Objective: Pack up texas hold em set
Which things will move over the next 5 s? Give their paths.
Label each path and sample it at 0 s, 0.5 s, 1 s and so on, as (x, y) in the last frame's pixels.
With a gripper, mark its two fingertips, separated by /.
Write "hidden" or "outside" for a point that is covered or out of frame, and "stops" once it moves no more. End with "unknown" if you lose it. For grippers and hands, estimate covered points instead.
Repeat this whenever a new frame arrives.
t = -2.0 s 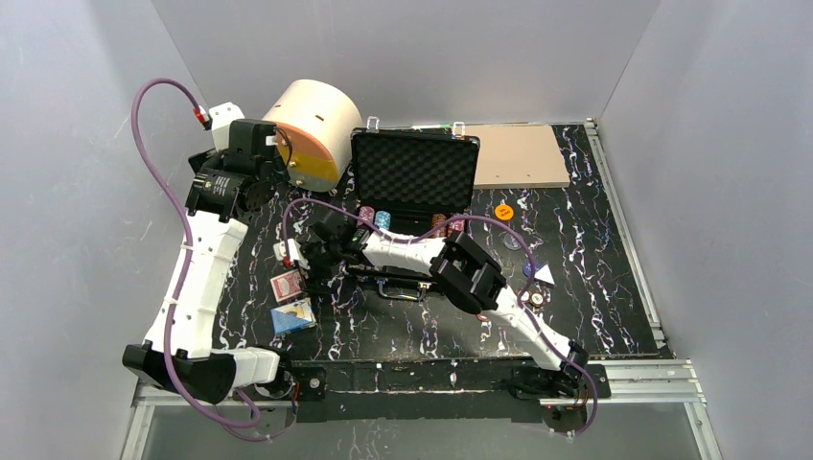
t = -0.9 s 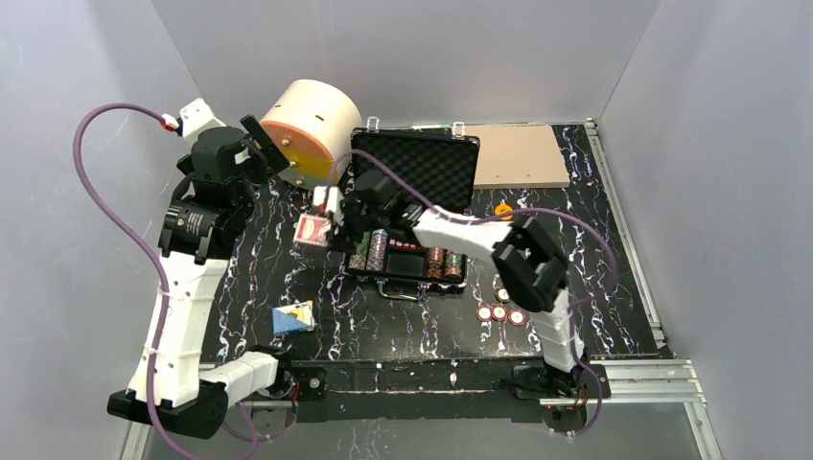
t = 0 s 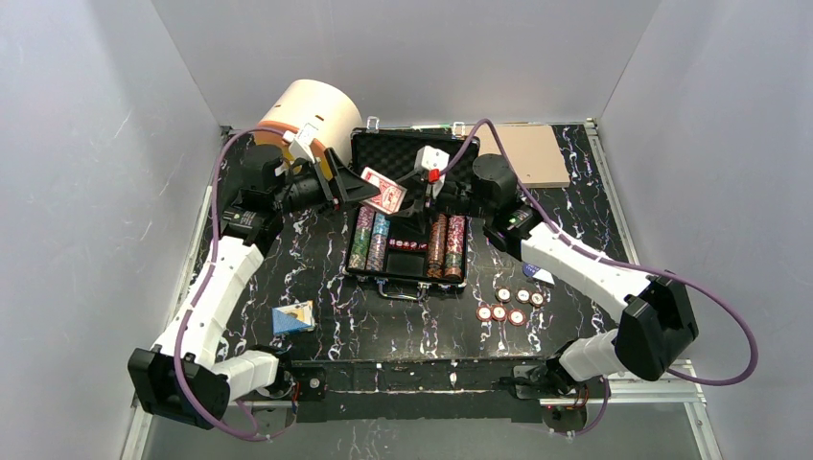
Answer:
red card deck: (382, 191) (382, 197) (382, 201) (395, 209) (407, 214) (408, 216) (409, 218) (411, 223) stops
robot's left gripper: (366, 200)/(377, 189) (375, 195)/(377, 193) (372, 197)/(373, 194) (398, 209)/(401, 207) (405, 208)/(408, 206) (408, 212)/(411, 210) (406, 214)/(408, 212) (410, 220)/(412, 218) (410, 222)/(429, 206) (390, 220)/(416, 206) (396, 224)/(408, 220)
robot's right gripper: (385, 215)/(393, 185) (387, 221)/(393, 191) (397, 232)/(412, 199) (447, 207)/(480, 206) (461, 211)/(494, 214) stops

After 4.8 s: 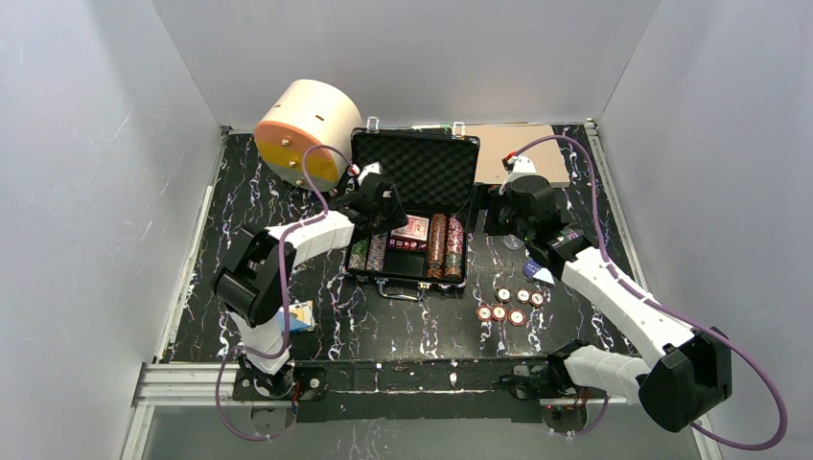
blue card deck: (293, 316) (293, 316) (293, 316) (293, 316) (293, 316) (293, 317) (291, 318) (298, 309) (328, 264) (385, 221) (405, 205)
robot's left gripper: (395, 223)/(407, 218) (397, 223)/(409, 219) (339, 173)/(372, 162) (264, 141)/(302, 121) (270, 135)/(305, 112) (284, 141)/(319, 120) (283, 146)/(318, 124) (274, 137)/(312, 116) (266, 122)/(303, 102) (374, 196)/(396, 178) (398, 198)/(407, 188)
robot's right gripper: (458, 213)/(489, 214) (458, 213)/(489, 214) (428, 221)/(458, 216) (332, 298)/(341, 268) (301, 338)/(297, 303) (295, 332)/(292, 298) (292, 331)/(289, 301) (296, 326)/(294, 300) (324, 261)/(333, 233) (390, 225)/(410, 202) (399, 217)/(419, 193)

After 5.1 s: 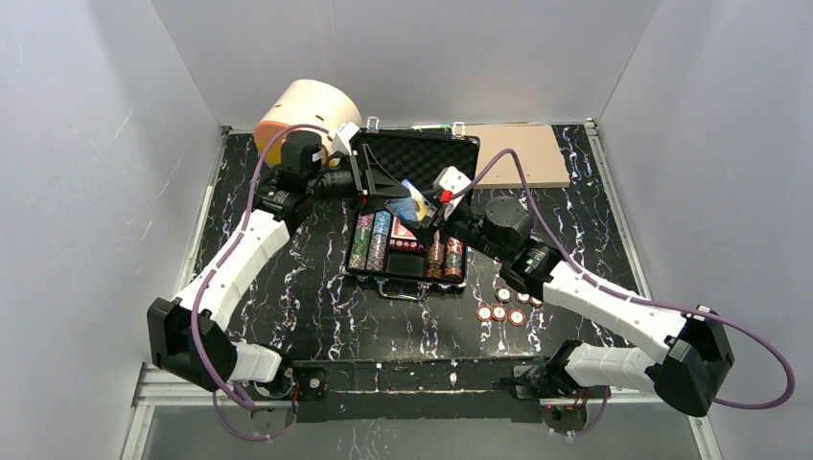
blue card deck: (406, 203) (411, 203) (396, 231) (392, 246) (405, 250) (404, 256) stops
robot's left gripper: (402, 203)/(408, 193) (404, 202)/(406, 199) (384, 215)/(387, 213) (385, 241)/(388, 239) (399, 245)/(402, 243) (398, 254)/(402, 252) (403, 259)/(408, 256) (393, 256)/(415, 247) (386, 258)/(394, 255) stops
robot's right gripper: (401, 219)/(420, 194) (399, 221)/(421, 191) (405, 218)/(431, 192) (442, 209)/(470, 209) (444, 210)/(471, 211) (442, 213)/(469, 213) (440, 219)/(466, 217) (440, 222)/(466, 221) (446, 222)/(468, 220) (446, 225)/(464, 224) (451, 223)/(475, 225)

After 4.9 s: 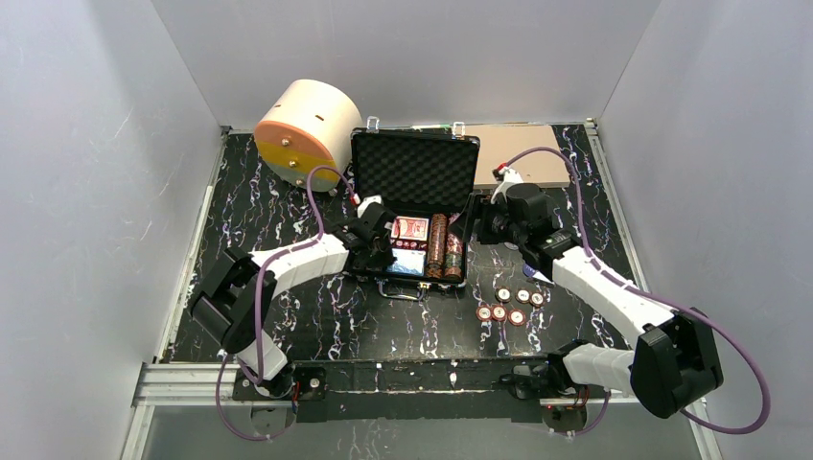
clear triangular marker: (544, 274) (544, 274) (544, 274) (544, 274) (544, 274) (547, 276) (529, 268) (478, 247) (427, 225) (414, 228) (409, 230)
robot's left gripper: (391, 260)/(393, 260) (377, 215)/(391, 212) (361, 216)/(385, 211) (363, 218)/(389, 214) (365, 220)/(391, 216) (366, 221)/(392, 217) (366, 220)/(392, 216) (362, 212)/(389, 209) (336, 201)/(368, 195) (330, 202)/(364, 196) (333, 207)/(369, 203)
robot's right gripper: (449, 226)/(472, 227) (485, 209)/(514, 217) (517, 244)/(551, 260) (535, 271)/(564, 293) (534, 267)/(561, 290) (541, 271)/(561, 291) (541, 268)/(560, 287) (505, 230)/(526, 245) (423, 217)/(447, 227) (400, 218)/(424, 224) (402, 223)/(426, 228)

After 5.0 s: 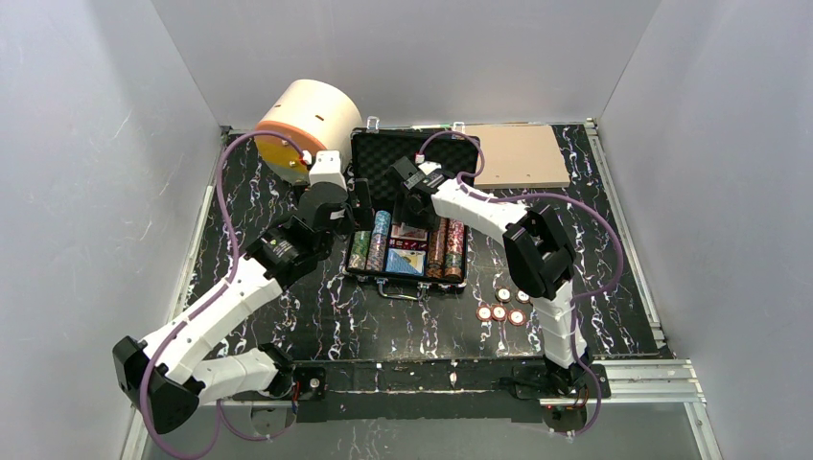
clear round dealer button: hidden hidden (512, 240) (512, 240) (512, 240) (512, 240) (512, 240) (512, 240) (512, 240) (512, 240) (489, 228)
robot's left gripper: (333, 207)/(369, 203) (335, 206)/(372, 205) (335, 194)/(374, 193) (340, 192)/(378, 192) (346, 194)/(384, 194) (346, 194)/(384, 194) (347, 195)/(385, 196) (347, 199)/(385, 200) stops
robot's right gripper: (403, 224)/(426, 229) (395, 222)/(421, 227) (413, 206)/(443, 213) (507, 232)/(534, 247) (500, 239)/(527, 252) (504, 232)/(527, 242) (500, 232)/(524, 241) (502, 240)/(525, 248) (502, 235)/(524, 241) (503, 235)/(522, 240) (467, 227)/(486, 233)

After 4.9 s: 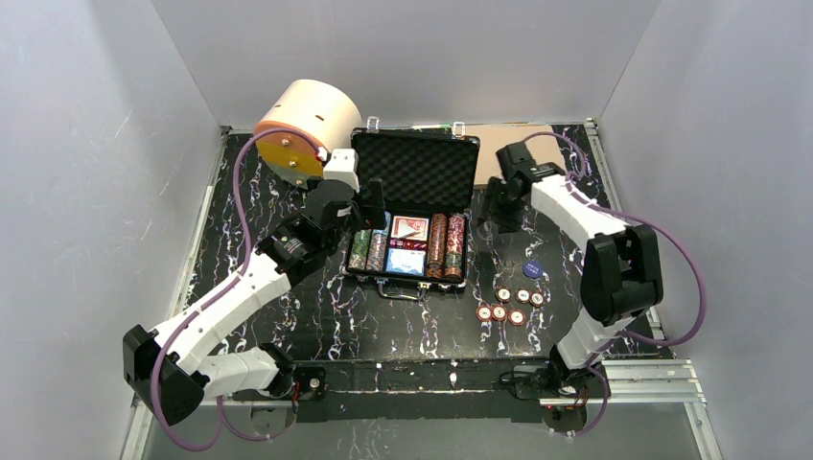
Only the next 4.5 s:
clear round dealer button: (495, 226) (433, 245) (408, 257) stops
blue round blind button: (532, 269) hidden hidden hidden (532, 269) (532, 269) (532, 269) (527, 265) (498, 239) (423, 243)
robot's right gripper: (479, 224)/(497, 231) (399, 240)/(419, 242) (393, 251)/(417, 252) (402, 237)/(431, 238) (517, 231)/(547, 247) (520, 258)/(548, 272) (519, 263)/(541, 274) (522, 264)/(539, 273) (484, 229)/(503, 236) (409, 244)/(428, 246)

